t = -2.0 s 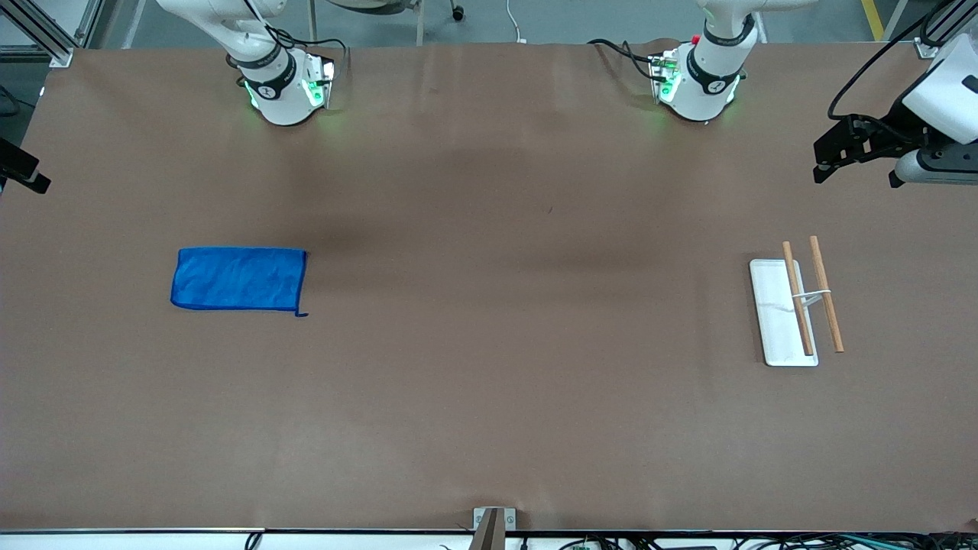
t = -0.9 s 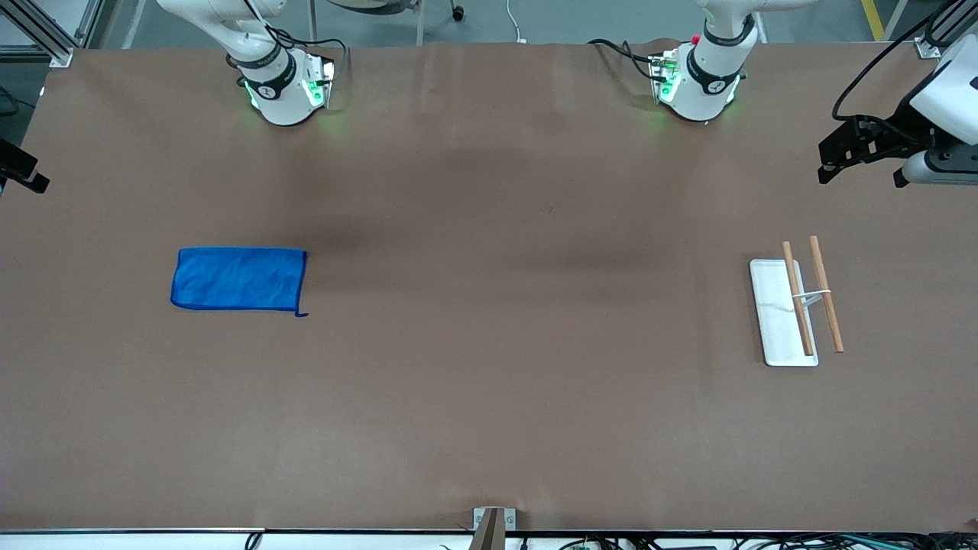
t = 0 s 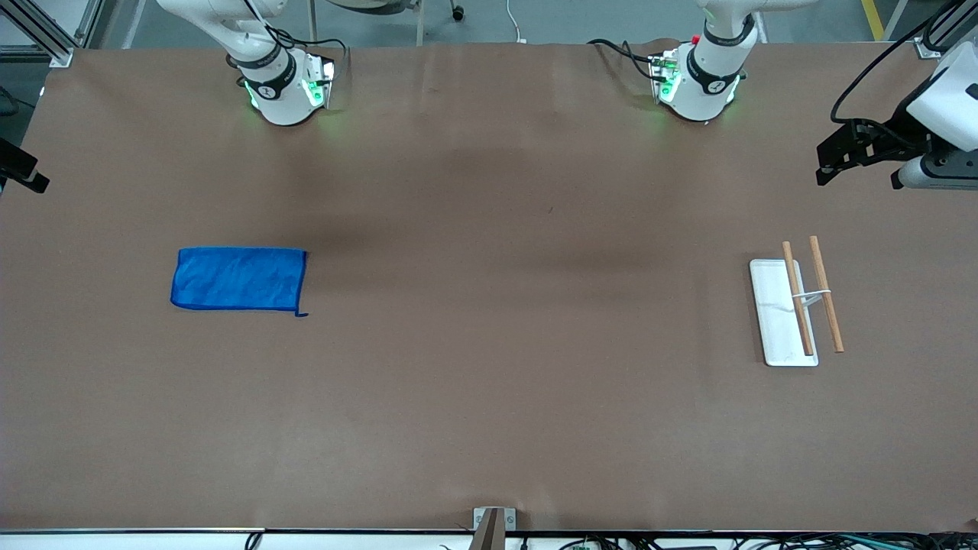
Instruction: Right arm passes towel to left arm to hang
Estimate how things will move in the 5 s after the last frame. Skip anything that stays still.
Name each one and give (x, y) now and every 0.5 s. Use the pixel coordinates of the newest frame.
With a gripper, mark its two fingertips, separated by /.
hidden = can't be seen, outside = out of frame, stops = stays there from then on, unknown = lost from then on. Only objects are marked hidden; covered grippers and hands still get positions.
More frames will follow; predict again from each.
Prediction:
blue towel: (238, 280) (238, 280) (238, 280) (239, 280) (240, 280) (241, 280) (240, 279) (239, 278) (296, 277) (372, 273) (434, 252)
robot's left gripper: (821, 180)/(890, 183) (821, 180)/(890, 184) (822, 180)/(890, 184) (822, 180)/(890, 184) (822, 180)/(890, 184) (822, 180)/(890, 184) (821, 182)/(889, 185) (821, 182)/(889, 185) (807, 177)/(872, 183) (757, 233)/(797, 246) (716, 259)/(714, 270)
robot's right gripper: outside/(43, 187) (5, 184)/(67, 192) (109, 247)/(158, 250) (176, 274)/(217, 274) (205, 279)/(242, 279) (216, 277)/(241, 277) (228, 277)/(229, 277) (220, 272)/(221, 272) (256, 272)/(258, 272) (368, 262)/(370, 261) (467, 240)/(468, 239)

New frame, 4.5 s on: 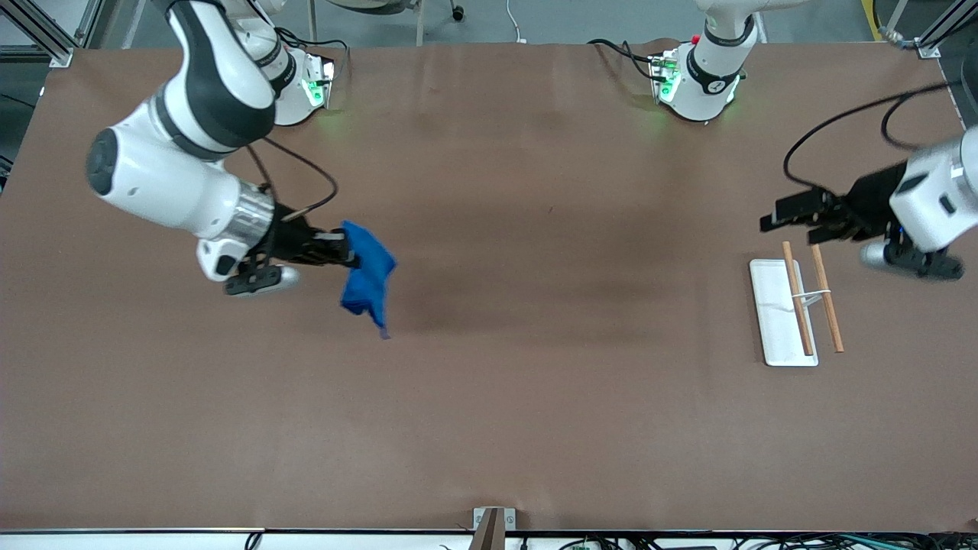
blue towel: (367, 275) (428, 253) (490, 232) (546, 212) (546, 213) (547, 217) (564, 245) (598, 302) (634, 323) (671, 313) (720, 298)
robot's left gripper: (761, 227)/(804, 239) (719, 259)/(721, 270) (649, 248)/(635, 263) (598, 238)/(573, 247) (576, 223)/(551, 230) (573, 227)/(569, 228) (590, 236)/(589, 236) (614, 280)/(613, 280) (635, 301)/(634, 300) (675, 299)/(675, 298) (762, 292)/(762, 291)
robot's right gripper: (358, 263)/(359, 263) (460, 242)/(461, 241) (513, 218)/(514, 218) (535, 203)/(535, 203) (535, 203)/(535, 203) (535, 204)/(535, 204) (532, 208)/(533, 208) (481, 240)/(493, 236) (356, 285)/(384, 280) (223, 300)/(260, 299) (131, 277)/(178, 275)

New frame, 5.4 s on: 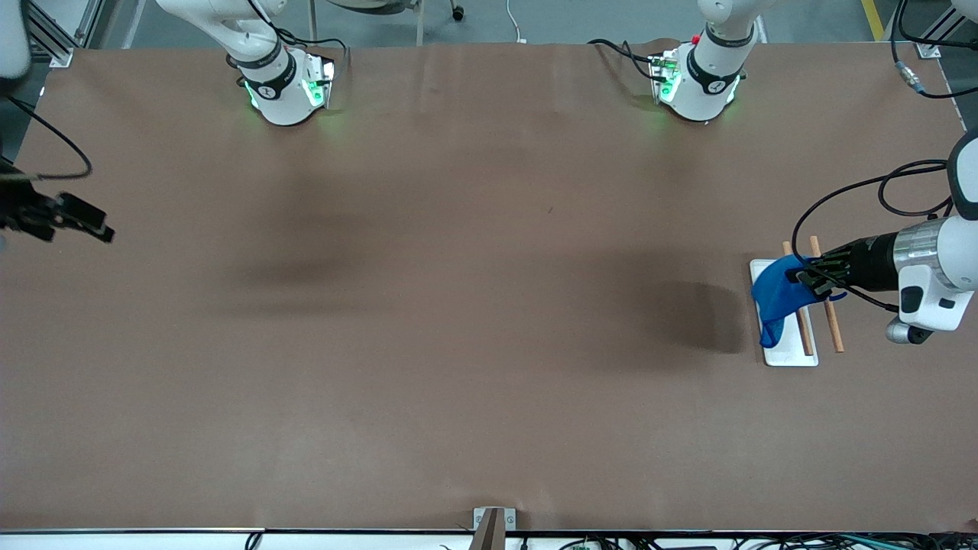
blue towel: (784, 293) (753, 280) (787, 280) (819, 281) (832, 280) (834, 282) (804, 285) (796, 286) stops
robot's left gripper: (789, 276)/(790, 275) (794, 271)/(795, 270) (834, 271)/(835, 270) (872, 265)/(873, 264) (888, 263)/(889, 262) (895, 274)/(897, 273) (902, 282)/(932, 268) (937, 296)/outside (920, 285)/outside (879, 236)/(948, 228) (865, 184)/(935, 182)
robot's right gripper: (54, 233)/(108, 234) outside/(46, 182) outside/(26, 187) outside/(28, 191) stops

